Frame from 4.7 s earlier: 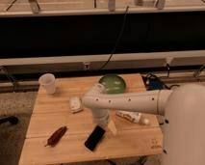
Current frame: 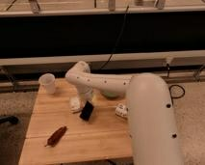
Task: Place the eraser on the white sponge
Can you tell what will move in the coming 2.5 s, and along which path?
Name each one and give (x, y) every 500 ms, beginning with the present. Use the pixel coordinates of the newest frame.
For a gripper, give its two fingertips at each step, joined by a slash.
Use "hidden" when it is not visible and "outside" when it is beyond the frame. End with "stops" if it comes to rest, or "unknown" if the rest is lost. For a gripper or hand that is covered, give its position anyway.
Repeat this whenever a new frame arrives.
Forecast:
black eraser: (87, 111) (86, 111) (85, 111) (83, 109) (79, 105) (77, 103)
robot's right gripper: (92, 105)/(91, 104) (90, 104)/(89, 104) (89, 105)/(88, 104) (88, 102)/(87, 102) (84, 99)/(82, 98) (86, 97)/(73, 97)

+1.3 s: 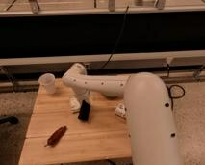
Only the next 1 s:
black eraser: (84, 111) (81, 105) (77, 103)
robot's right gripper: (89, 104)/(88, 104) (86, 99)/(85, 99) (85, 98)/(76, 98)

